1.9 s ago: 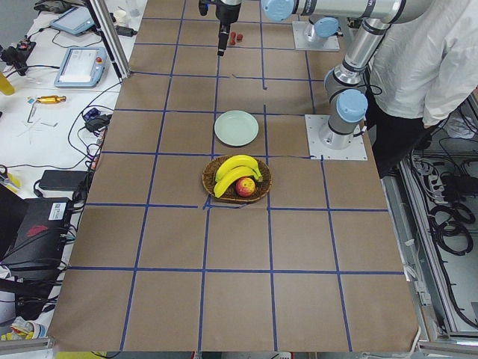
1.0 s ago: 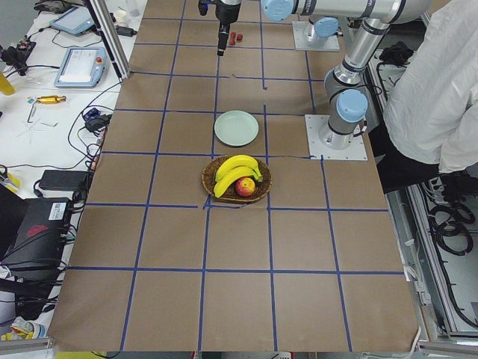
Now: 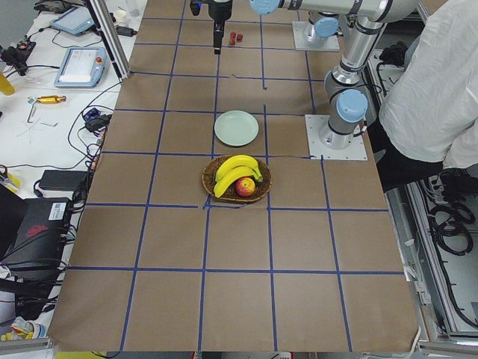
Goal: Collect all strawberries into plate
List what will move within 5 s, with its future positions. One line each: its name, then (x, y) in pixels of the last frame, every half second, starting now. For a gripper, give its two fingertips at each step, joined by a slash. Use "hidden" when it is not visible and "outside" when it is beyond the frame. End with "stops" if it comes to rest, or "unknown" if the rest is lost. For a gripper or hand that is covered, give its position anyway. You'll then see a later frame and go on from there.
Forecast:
red strawberry: (232, 42) (232, 42) (232, 42) (232, 42) (232, 42) (232, 42) (232, 42) (232, 42) (231, 44) (226, 49) (236, 64)
robot's left gripper: (217, 55)/(219, 39) (221, 59)/(223, 44) (221, 63)/(223, 47) stops
robot's right gripper: outside outside outside outside (232, 29)/(233, 20) (237, 48)/(237, 38) (235, 47)/(234, 38) (235, 48)/(235, 40) (233, 46)/(233, 43) (228, 52)/(228, 49) (243, 78)/(244, 75)

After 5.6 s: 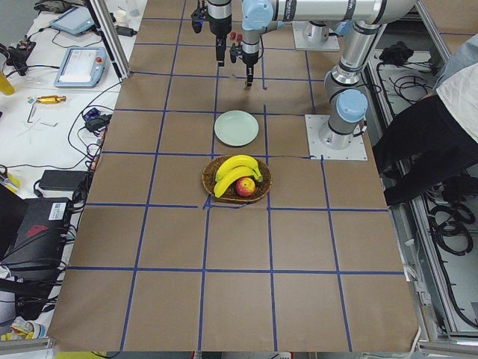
red strawberry: (233, 35) (233, 35) (233, 35) (234, 35) (234, 35) (234, 36) hidden hidden hidden hidden (226, 75)
robot's right gripper: (250, 86)/(250, 81) (238, 71)/(239, 60) (235, 50)/(234, 39) (237, 38)/(237, 28) (238, 40)/(238, 31) (237, 42)/(237, 34) (236, 42)/(236, 35) (234, 39)/(234, 35) (226, 40)/(227, 35) (226, 61)/(228, 57) (227, 85)/(229, 81)

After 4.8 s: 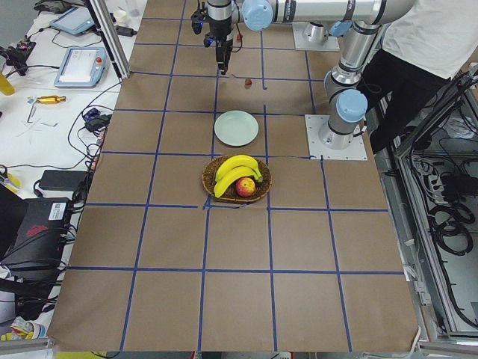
red strawberry: (223, 71) (229, 80) (234, 89) stops
red strawberry: (240, 37) (240, 37) (240, 37) (240, 37) (240, 37) (240, 37) (238, 39) (230, 43) (227, 61) (225, 80) (225, 81)
robot's right gripper: (225, 78)/(227, 74) (232, 90)/(234, 85) (229, 82)/(233, 73) (231, 54)/(233, 44) (240, 39)/(239, 30) (244, 41)/(242, 33) (244, 41)/(243, 38) (233, 42)/(233, 39) (229, 67)/(231, 63) (227, 84)/(229, 80) (227, 78)/(229, 69)

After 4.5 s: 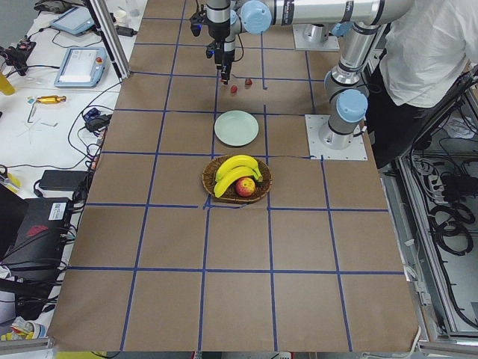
robot's left gripper: (220, 70)/(221, 54) (220, 70)/(221, 54) (220, 70)/(221, 54) (220, 70)/(221, 54) (220, 70)/(221, 54) (218, 65)/(220, 49) (217, 68)/(218, 54) (226, 83)/(226, 71) (233, 94)/(233, 83) (234, 95)/(234, 88) (229, 95)/(230, 91)
robot's right gripper: (227, 84)/(229, 80) (227, 78)/(229, 68) (230, 37)/(230, 27) (229, 2)/outside outside outside outside outside stops

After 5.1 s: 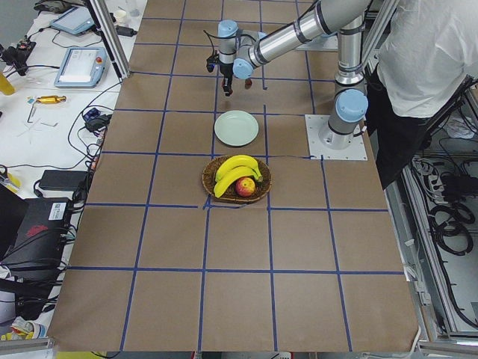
red strawberry: (228, 92) (229, 103) (230, 114) (232, 125) stops
red strawberry: (225, 82) (225, 82) (225, 82) (225, 82) (225, 81) (225, 81) (226, 80) (225, 79) (230, 97) (237, 118) (239, 119)
robot's left gripper: (228, 96)/(229, 92) (229, 113)/(230, 109) (234, 118)/(235, 111) (223, 95)/(222, 83) (220, 87)/(217, 75) (222, 87)/(221, 78) (222, 84)/(222, 81) (220, 82)/(220, 80) (220, 96)/(220, 95) (230, 118)/(231, 115) (232, 110)/(232, 99)

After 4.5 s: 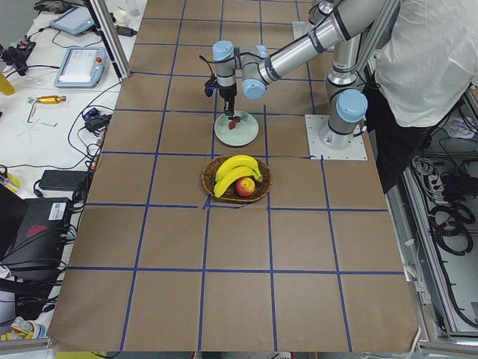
red strawberry: hidden hidden hidden (248, 82) (244, 85) (240, 88) (235, 96) (234, 118) (238, 135) (239, 137) (240, 139)
robot's left gripper: (230, 118)/(231, 116) (232, 109)/(232, 98) (242, 84)/(241, 73) (248, 86)/(247, 77) (250, 87)/(249, 80) (246, 85)/(246, 81) (234, 100)/(235, 95) (236, 122)/(237, 117) (230, 117)/(232, 104) (209, 77)/(213, 63) (205, 47)/(208, 33)

